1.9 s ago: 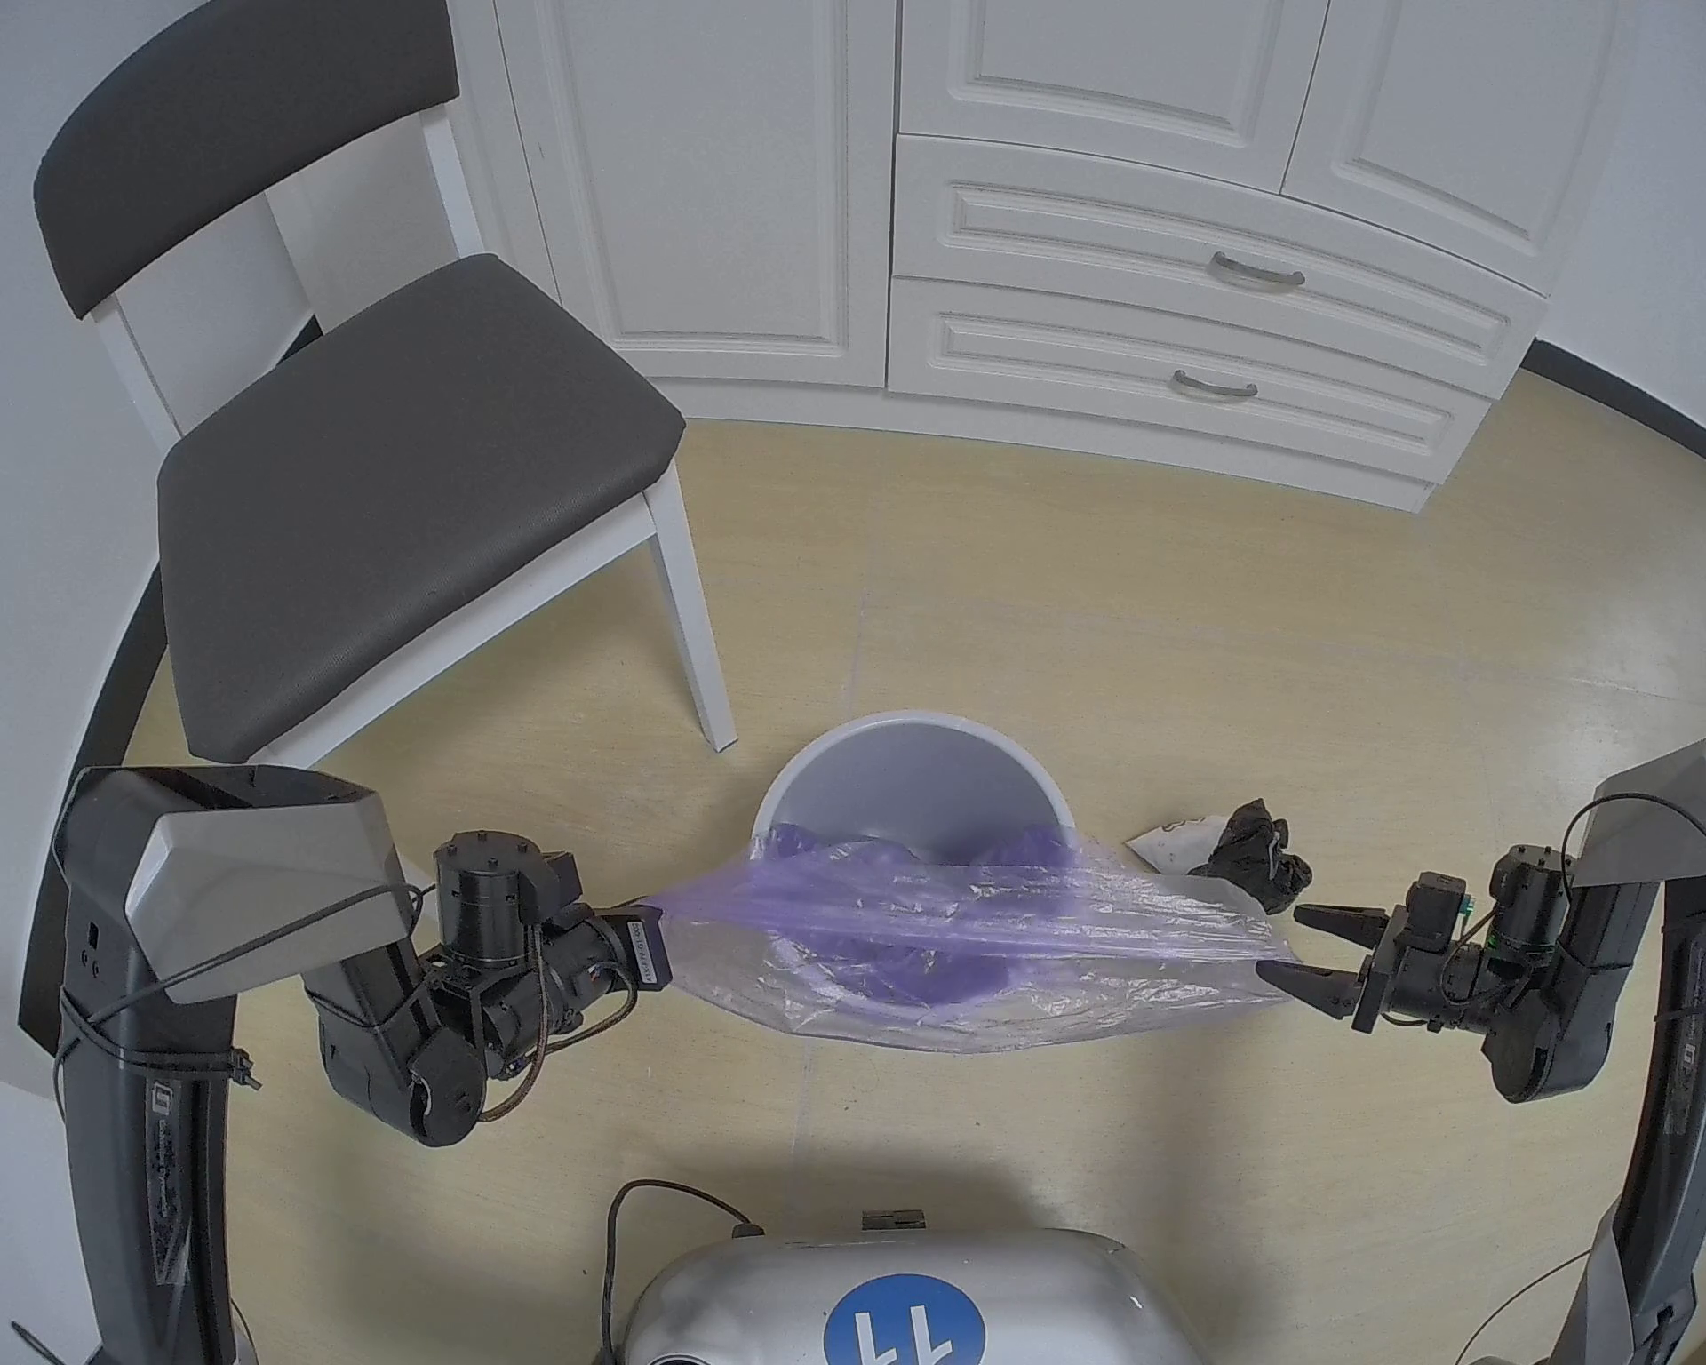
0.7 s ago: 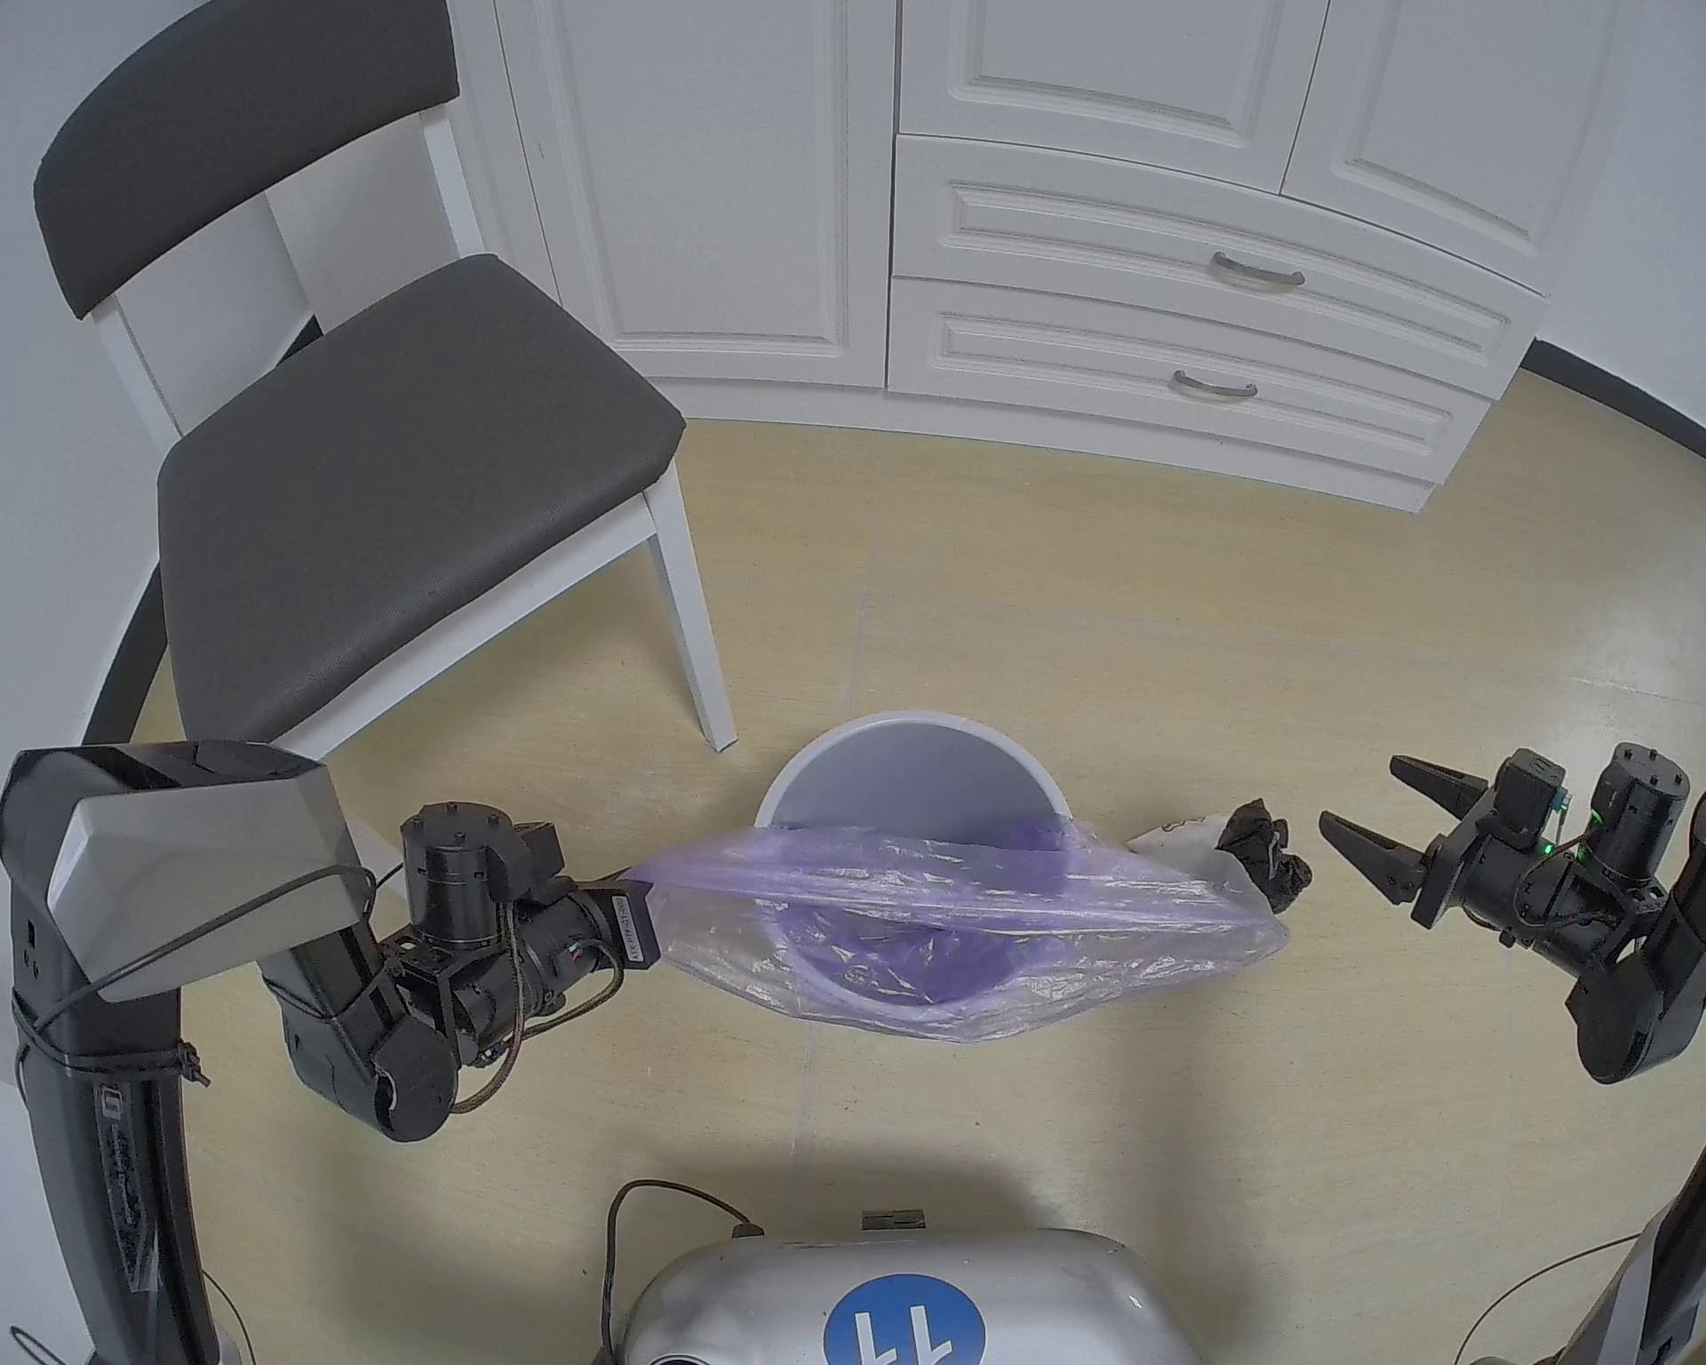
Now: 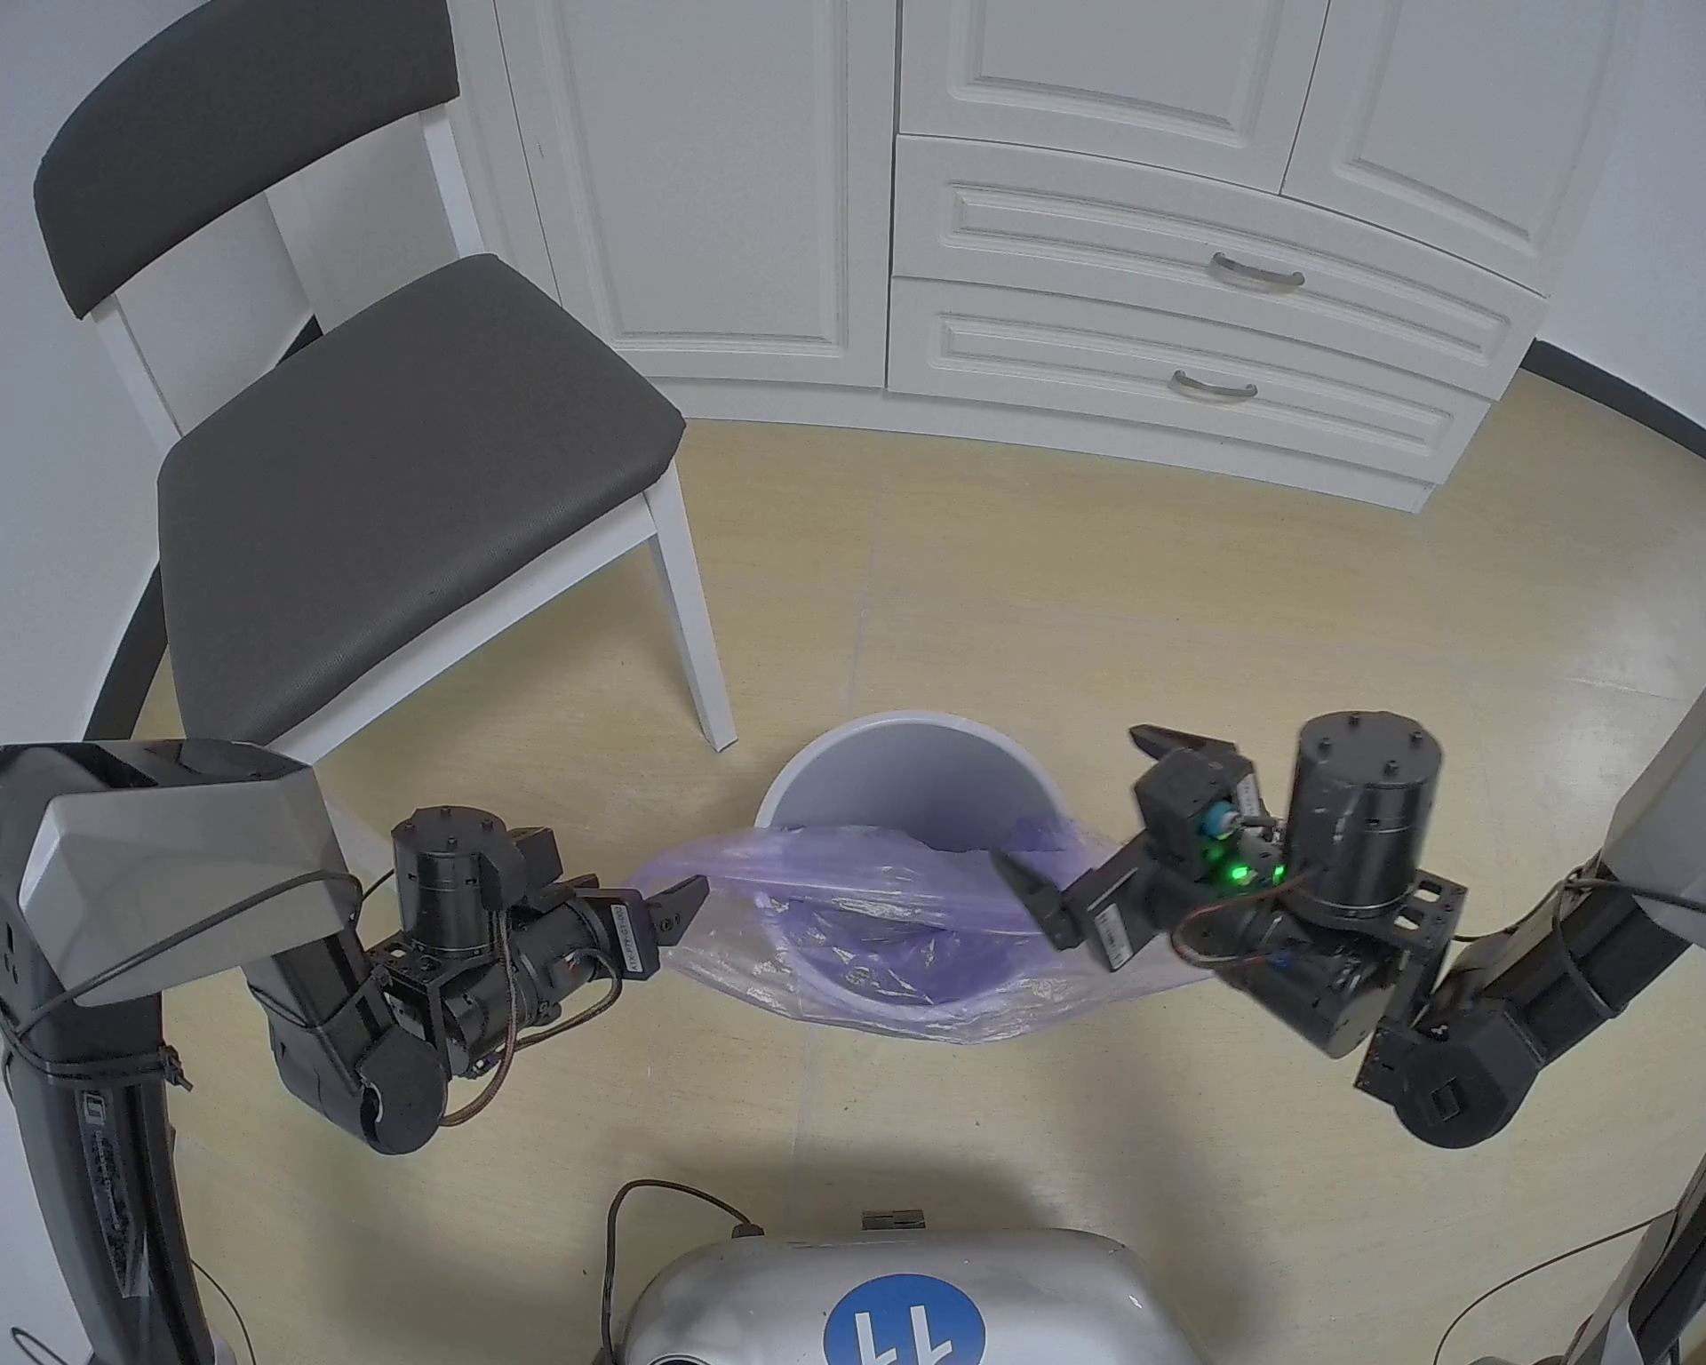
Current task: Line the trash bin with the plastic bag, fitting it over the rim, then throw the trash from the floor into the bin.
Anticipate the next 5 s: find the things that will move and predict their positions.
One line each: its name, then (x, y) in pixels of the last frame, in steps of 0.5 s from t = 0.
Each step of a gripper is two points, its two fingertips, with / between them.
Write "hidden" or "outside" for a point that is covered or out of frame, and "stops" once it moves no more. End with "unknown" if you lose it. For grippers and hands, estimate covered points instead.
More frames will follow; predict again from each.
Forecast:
purple plastic bag: (946, 925) (946, 925) (944, 925) (942, 922) (940, 898) (939, 843) (936, 825) (932, 832) stops
robot's left gripper: (594, 882)/(700, 881) (572, 879)/(675, 907) (534, 827)/(641, 853) (536, 825)/(642, 851) (537, 828)/(644, 854) (532, 822)/(642, 843) (537, 822)/(648, 842) (539, 825)/(650, 846) (565, 844)/(677, 867) (614, 836)/(734, 843) (656, 729)/(781, 729)
robot's right gripper: (1005, 849)/(1134, 740) (913, 943)/(1010, 804) (900, 970)/(981, 843) (901, 921)/(951, 848) (913, 778)/(918, 773) (911, 595)/(917, 592) (902, 598)/(950, 577) (842, 691)/(963, 615) (954, 736)/(1096, 715) (1049, 741)/(1183, 734) (1072, 760)/(1195, 761)

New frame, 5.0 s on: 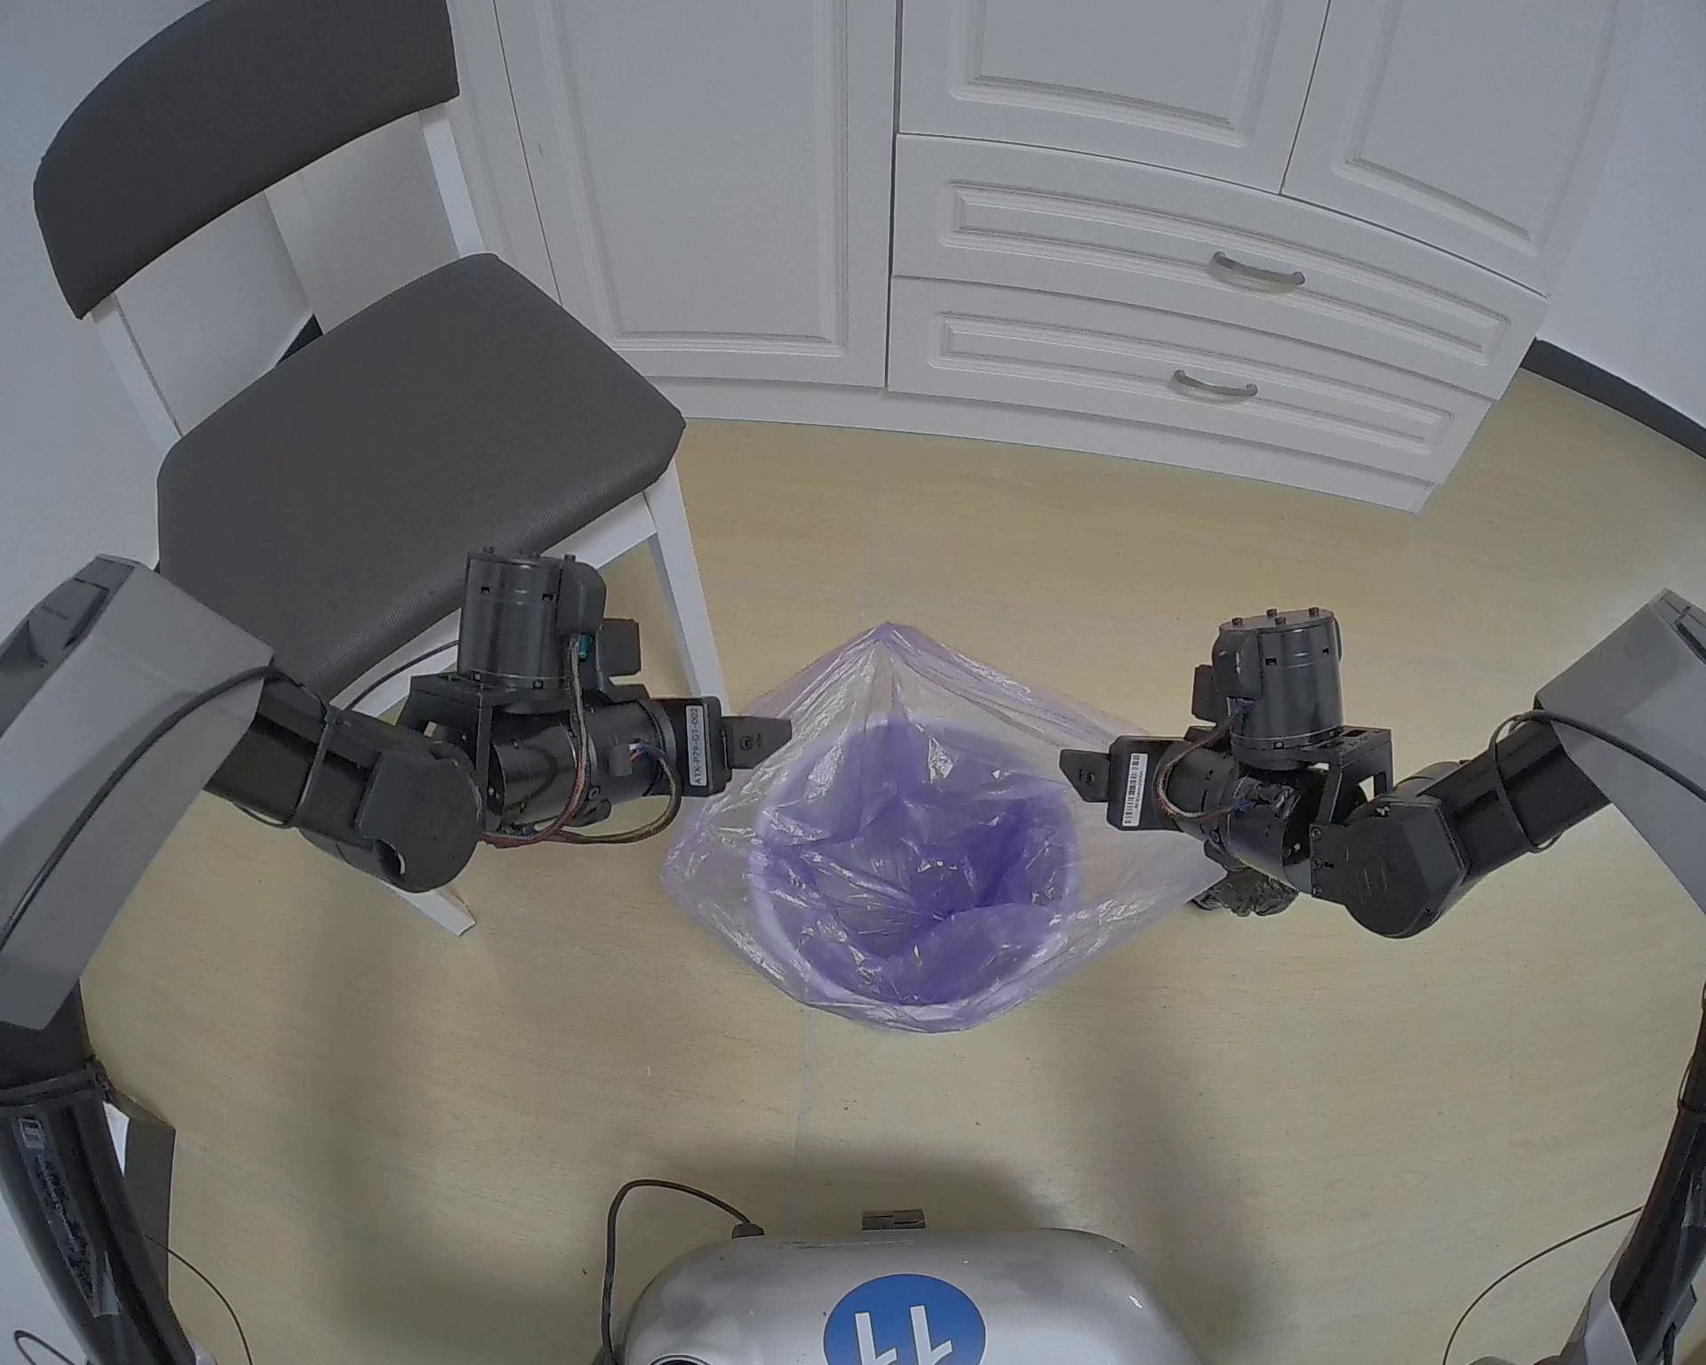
purple plastic bag: (925, 834) (925, 834) (925, 832) (921, 834) (917, 834) (917, 840) (917, 858) (915, 853) (913, 854) (913, 866) (914, 880)
robot's left gripper: (656, 729)/(781, 729) (664, 765)/(782, 766) (650, 762)/(766, 758) (648, 748)/(761, 733) (656, 747)/(765, 726) (650, 757)/(757, 736) (640, 805)/(747, 789) (632, 768)/(742, 748) (628, 767)/(741, 753) (619, 798)/(732, 792) (608, 822)/(717, 816)
robot's right gripper: (1072, 760)/(1195, 761) (1093, 752)/(1209, 761) (1075, 748)/(1188, 759) (1056, 721)/(1163, 745) (1048, 710)/(1148, 743) (1042, 730)/(1139, 765) (1046, 745)/(1143, 777) (1034, 712)/(1135, 750) (1060, 717)/(1165, 747) (1090, 801)/(1194, 813) (1085, 846)/(1185, 858)

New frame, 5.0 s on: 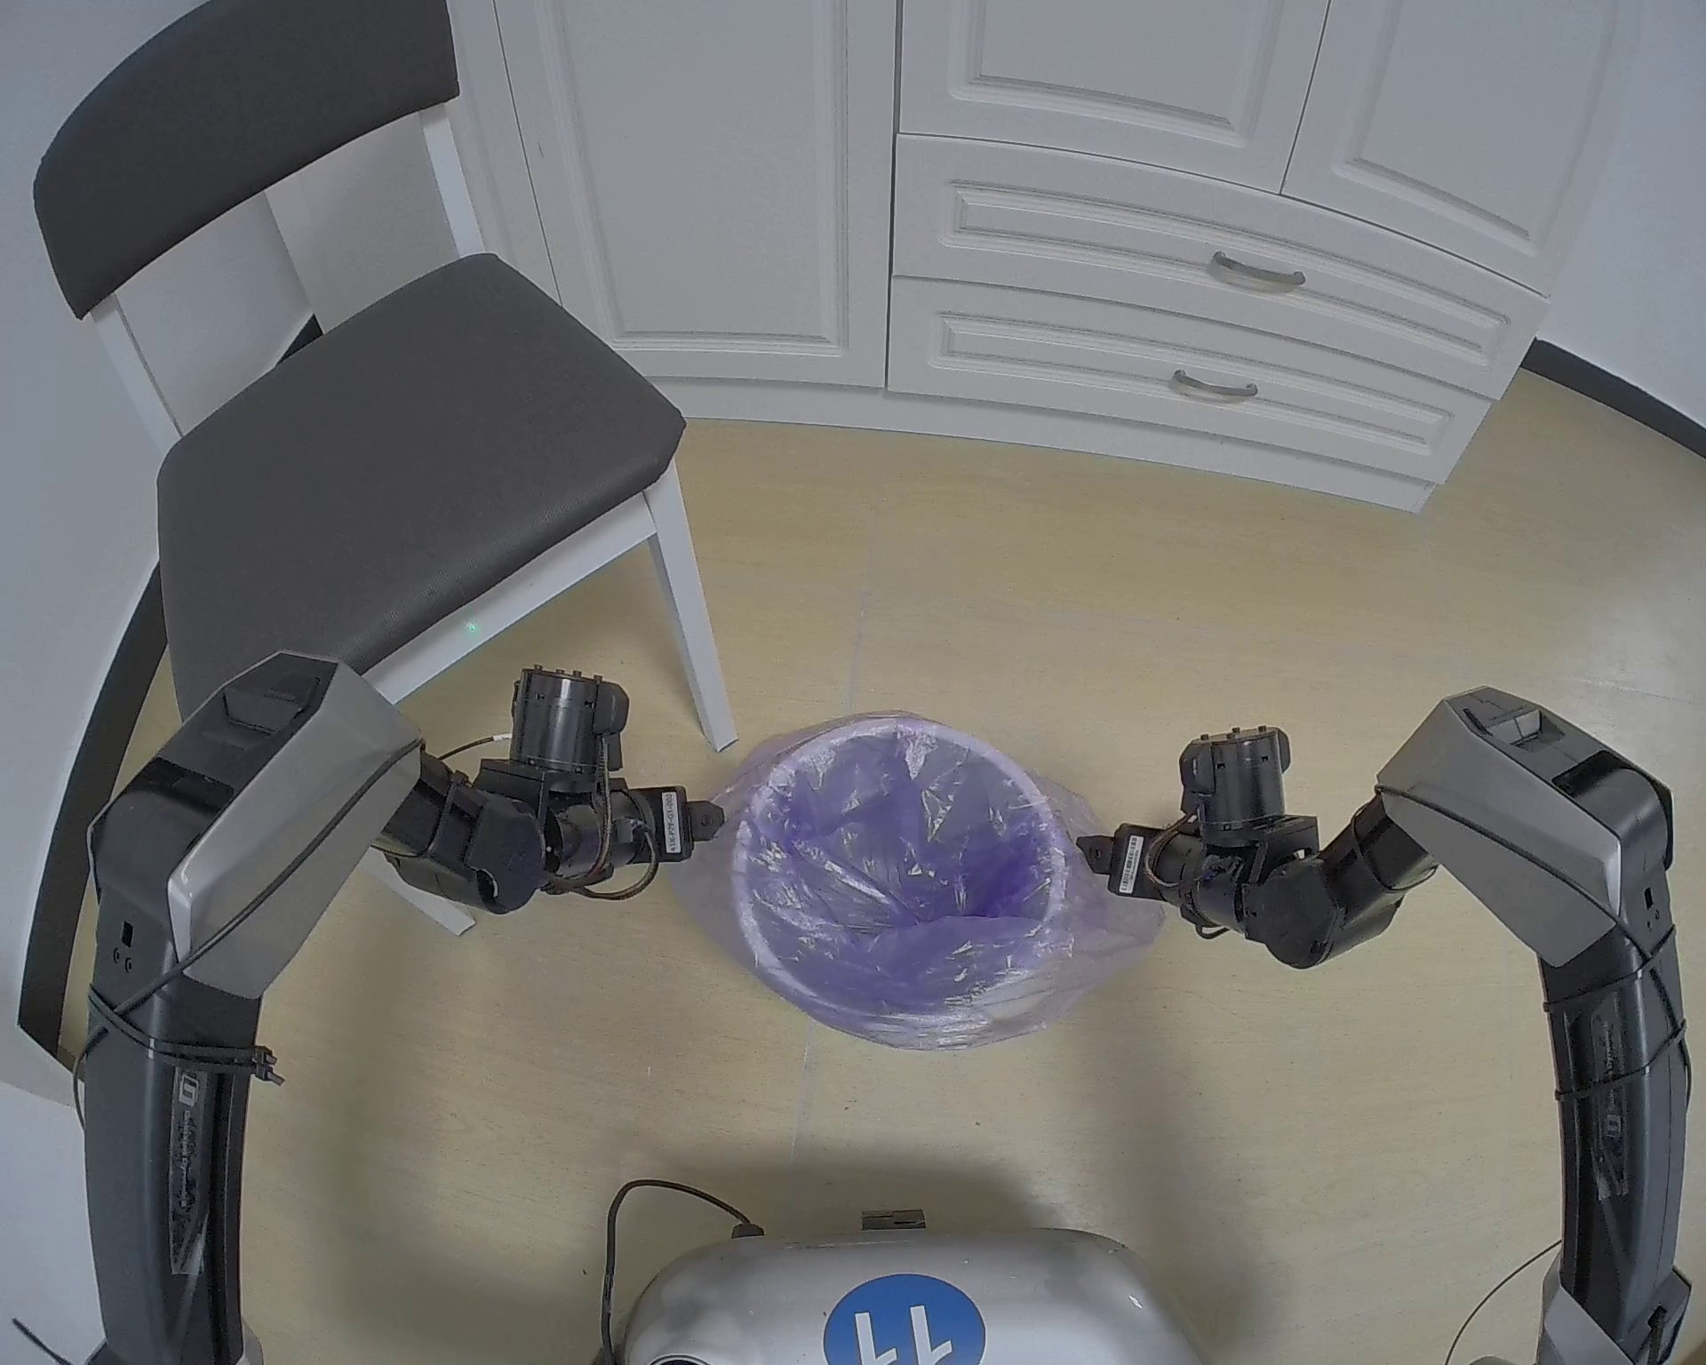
purple plastic bag: (914, 880) (912, 888) (909, 888) (909, 888) (904, 889) (898, 894) (892, 899) (889, 896) (883, 869) (880, 849) (880, 845)
round white trash bin: (901, 877) (901, 877) (901, 877) (901, 877) (901, 877) (901, 877) (901, 877) (901, 877) (898, 861) (892, 840) (888, 829)
robot's left gripper: (608, 822)/(717, 816) (610, 848)/(716, 843) (586, 809)/(696, 812) (566, 767)/(683, 777) (563, 750)/(684, 760) (561, 740)/(682, 750) (561, 735)/(683, 745) (570, 744)/(692, 755) (570, 744)/(691, 755) (571, 752)/(692, 764) (589, 819)/(682, 891)
robot's right gripper: (1085, 846)/(1185, 858) (1088, 870)/(1185, 882) (1103, 843)/(1209, 844) (1020, 880)/(1148, 857) (1012, 868)/(1141, 851) (1006, 991)/(1135, 948) (961, 1092)/(1088, 1032) (924, 1074)/(1052, 1038) (864, 1008)/(992, 994) (839, 968)/(964, 972) (852, 1034)/(981, 1010)

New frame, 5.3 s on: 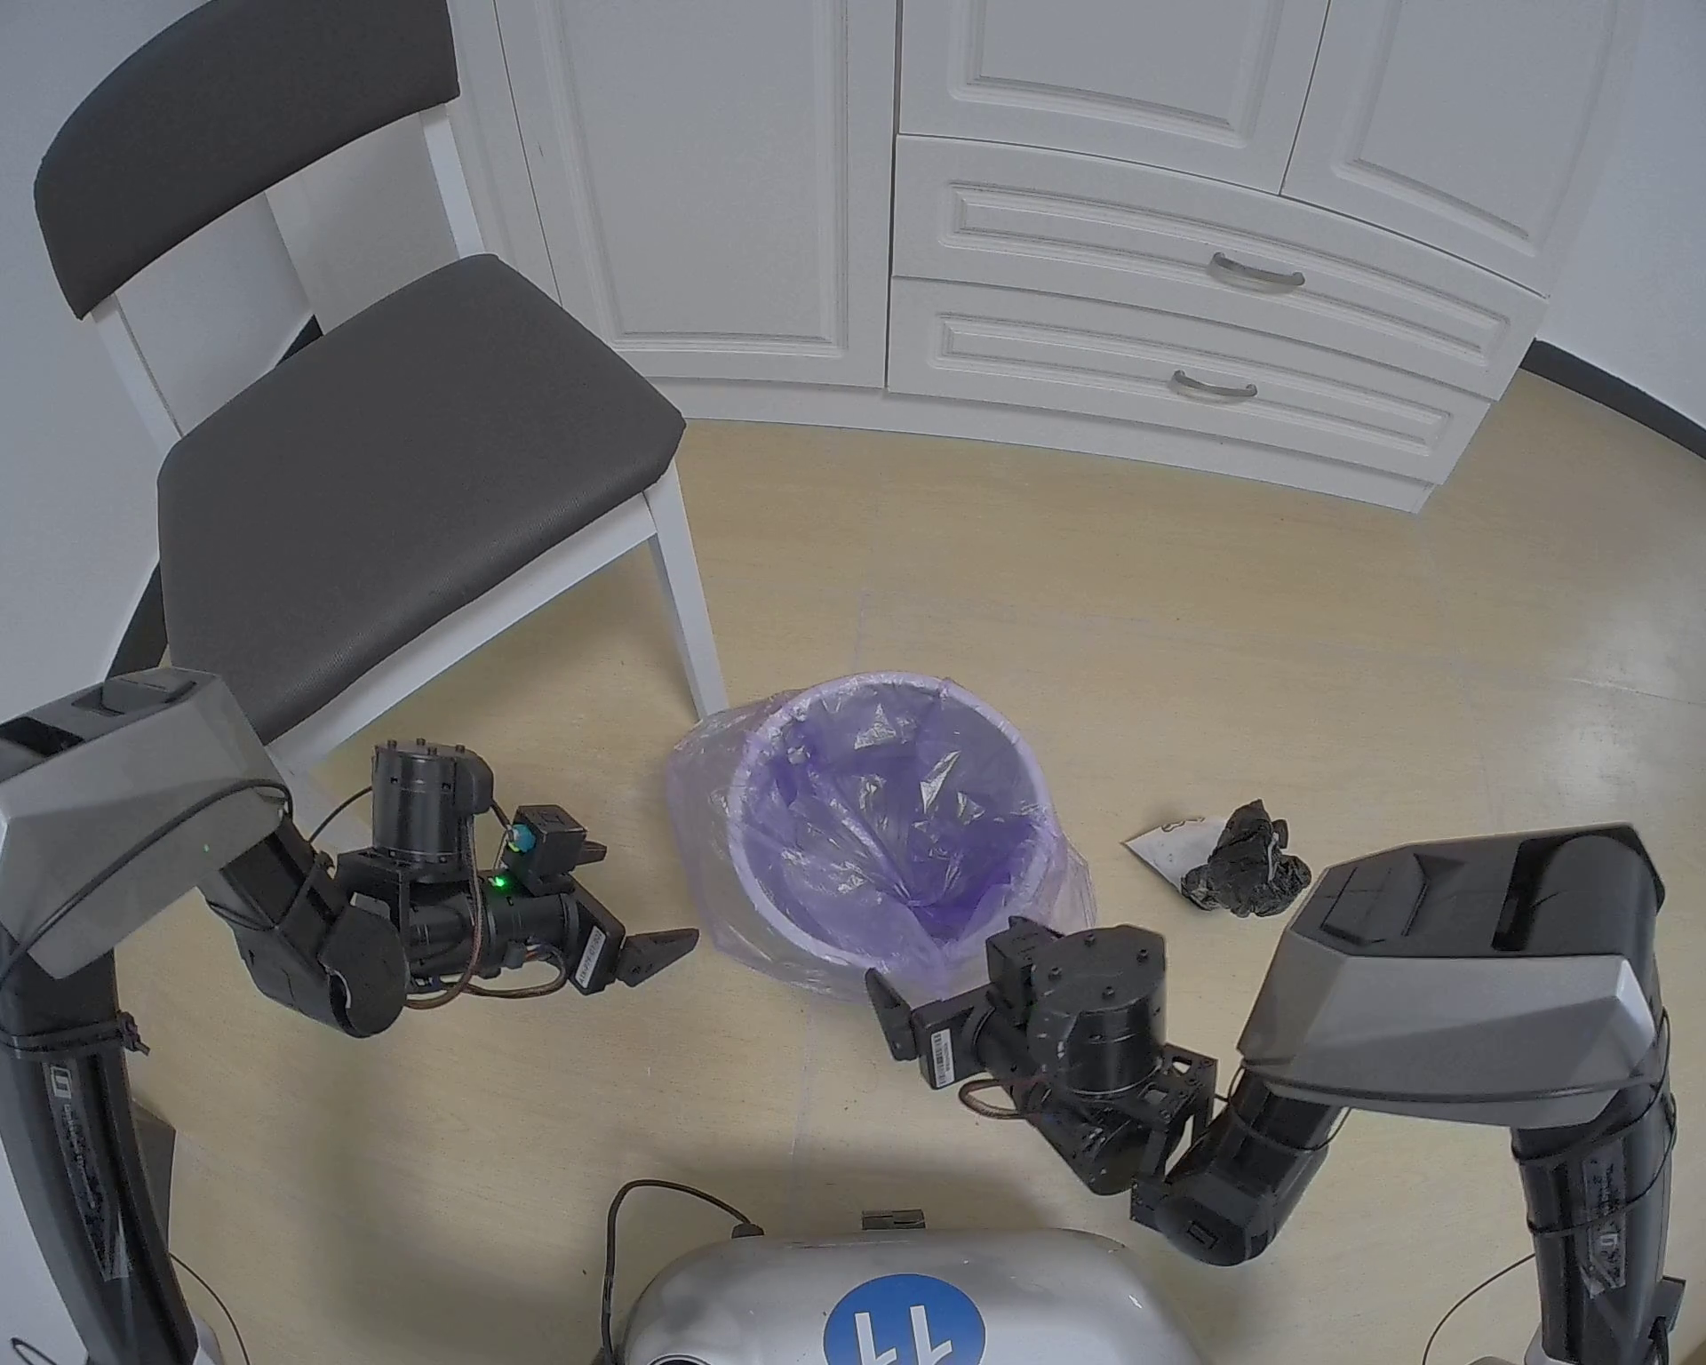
robot's left gripper: (601, 853)/(691, 932) (638, 894)/(730, 975) (689, 889)/(790, 963) (738, 929)/(766, 948) (725, 944)/(730, 948) (694, 961)/(699, 963) (655, 952)/(661, 955) (632, 951)/(704, 986) (590, 889)/(687, 950) (610, 853)/(711, 888) (658, 855)/(760, 890)
robot's right gripper: (877, 976)/(1011, 926) (982, 886)/(1119, 861) (1029, 724)/(1163, 760) (1030, 712)/(1162, 750) (1021, 747)/(1153, 779) (1020, 793)/(1149, 816) (1032, 834)/(1159, 846) (1051, 846)/(1180, 841) (1109, 860)/(1233, 826) (1119, 877)/(1232, 845) (1147, 846)/(1251, 823)

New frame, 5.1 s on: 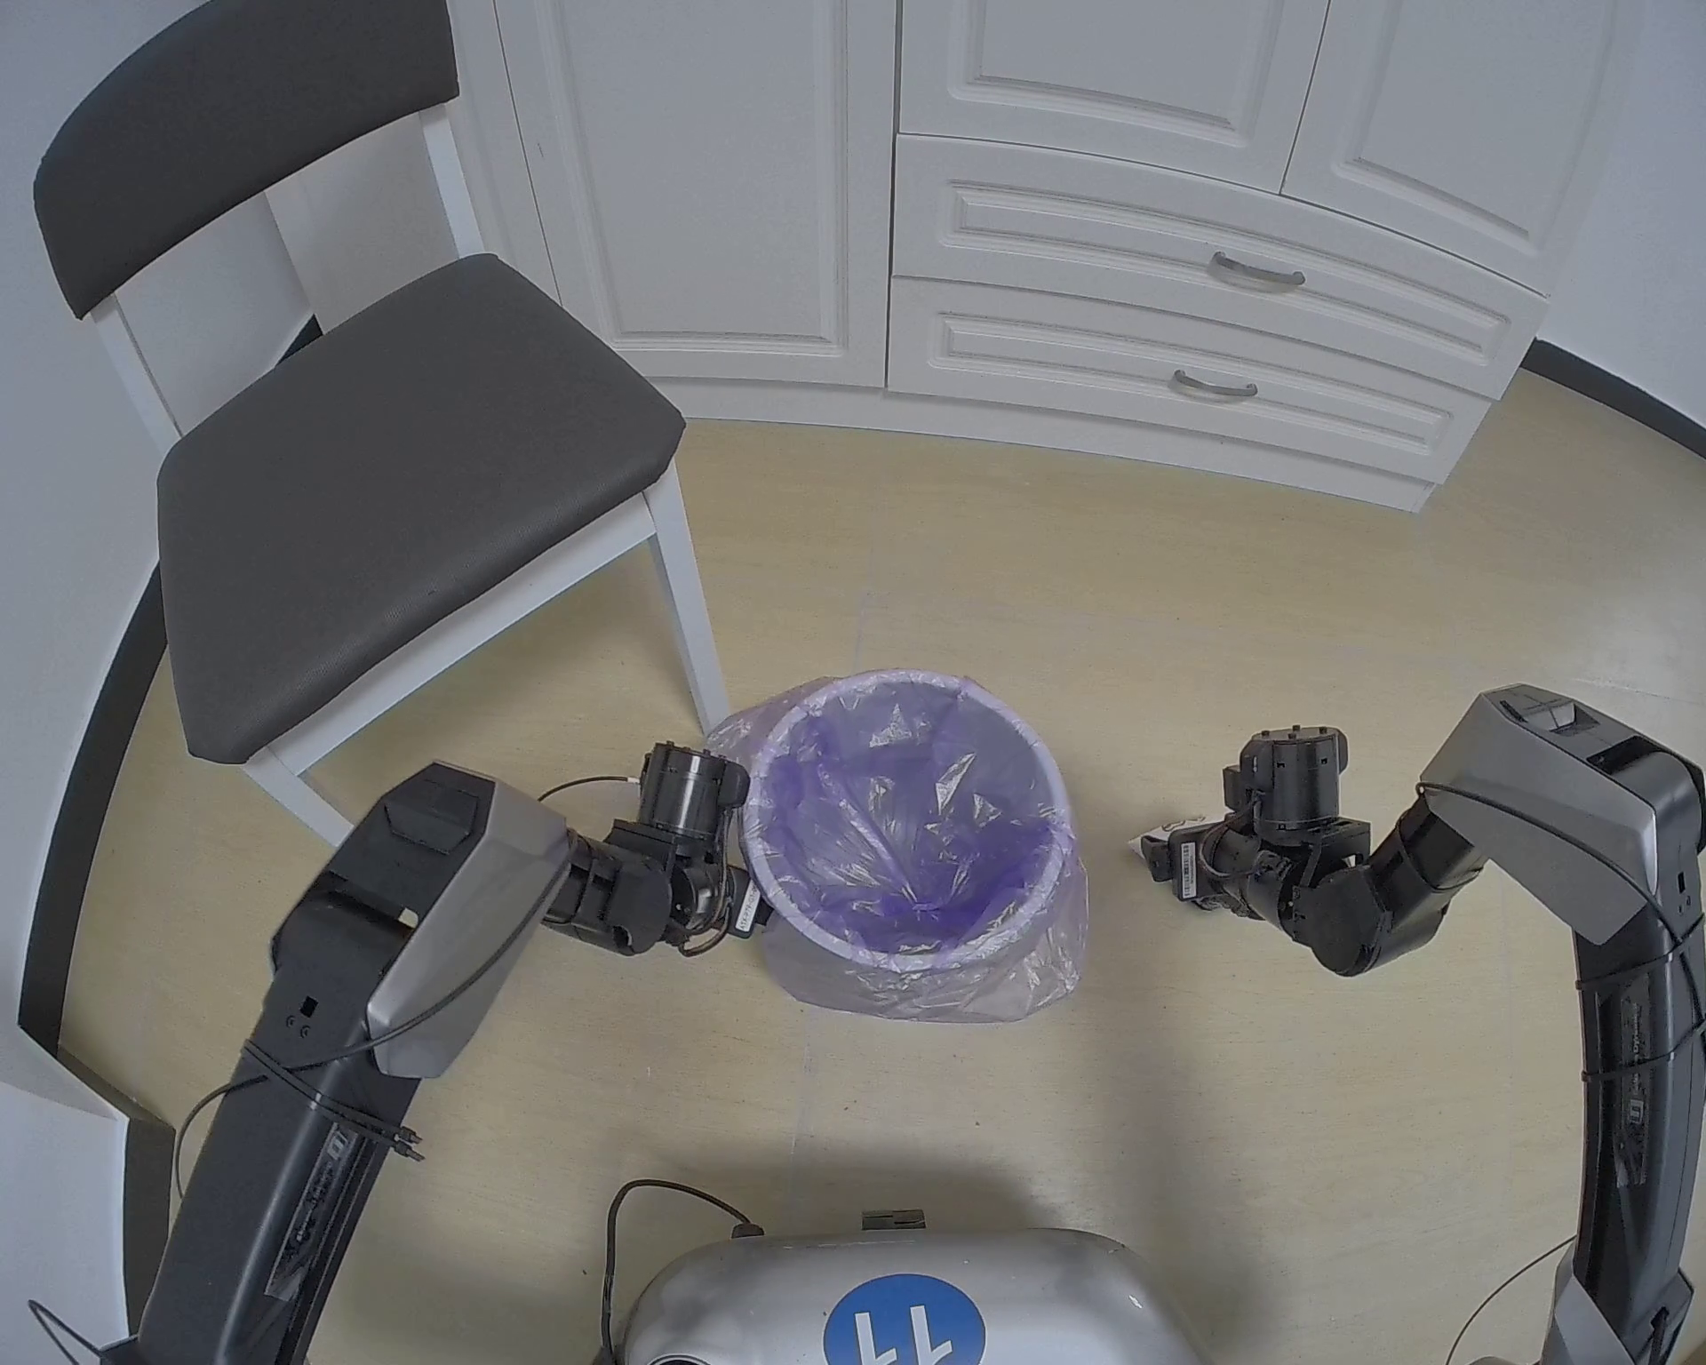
robot's left gripper: (664, 863)/(765, 897) (646, 907)/(748, 929) (574, 882)/(684, 892) (581, 753)/(692, 739) (629, 817)/(732, 806) (648, 849)/(748, 837) (594, 808)/(697, 782) (512, 895)/(626, 903) (410, 875)/(525, 887) (395, 872)/(511, 883) (413, 868)/(531, 882)
robot's right gripper: (1152, 842)/(1254, 822) (1160, 838)/(1260, 824) (1166, 823)/(1268, 809) (1161, 794)/(1264, 786) (1151, 813)/(1252, 805) (1147, 828)/(1247, 819) (1132, 840)/(1231, 831) (1119, 845)/(1216, 844) (1102, 843)/(1201, 844) (1084, 854)/(1180, 857) (1067, 870)/(1157, 877)

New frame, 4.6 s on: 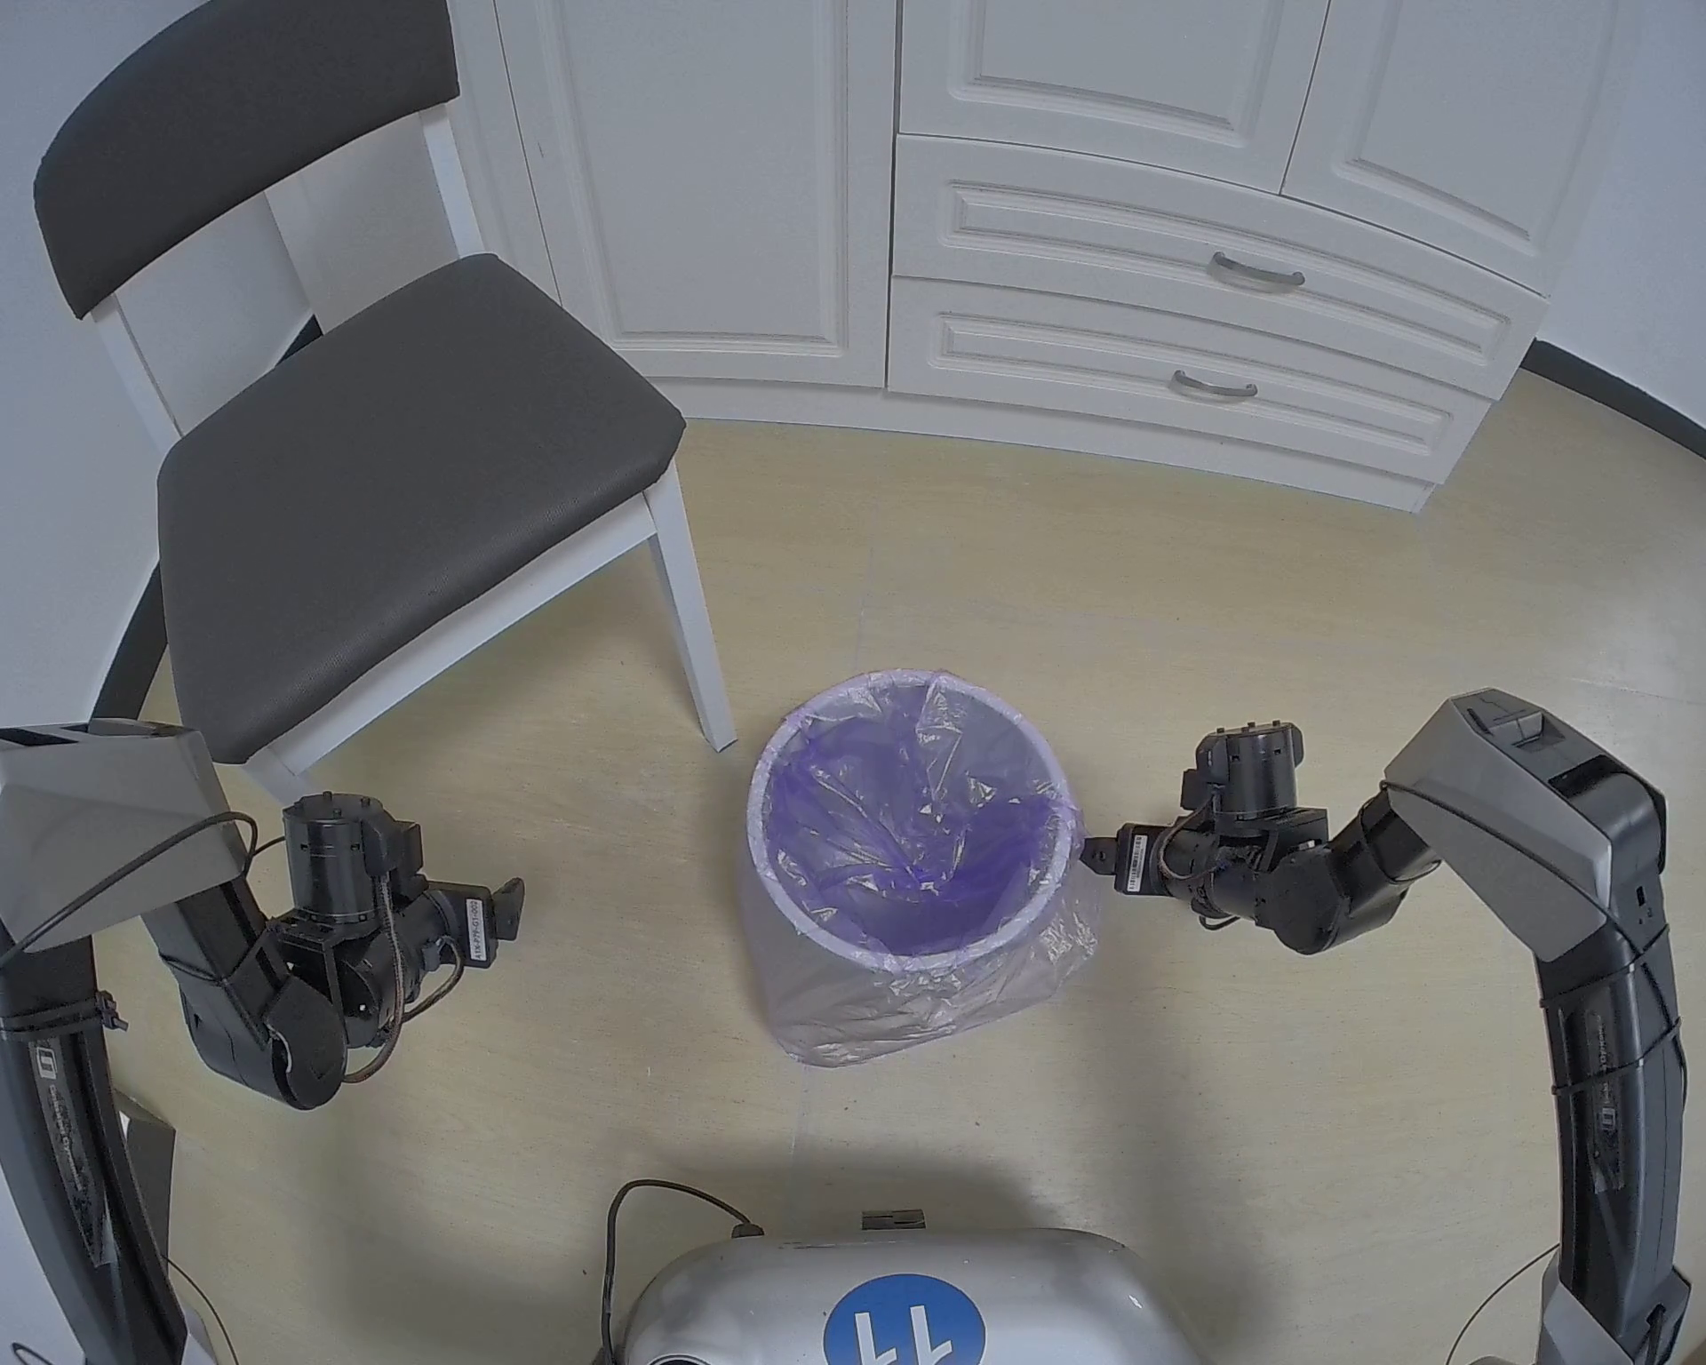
robot's left gripper: (399, 873)/(515, 885) (413, 861)/(531, 873) (412, 876)/(532, 890) (481, 872)/(612, 890) (500, 914)/(638, 937) (483, 915)/(623, 938) (449, 945)/(587, 952) (357, 825)/(489, 807) (316, 784)/(445, 761) stops
robot's right gripper: (1081, 849)/(1176, 854) (1065, 874)/(1154, 881) (1083, 868)/(1172, 873) (1168, 858)/(1258, 844) (1294, 807)/(1411, 787) (1361, 860)/(1475, 836) (1310, 802)/(1411, 825) (1277, 800)/(1361, 836) (1249, 812)/(1328, 850) (1233, 834)/(1311, 871) (1220, 843)/(1294, 883)

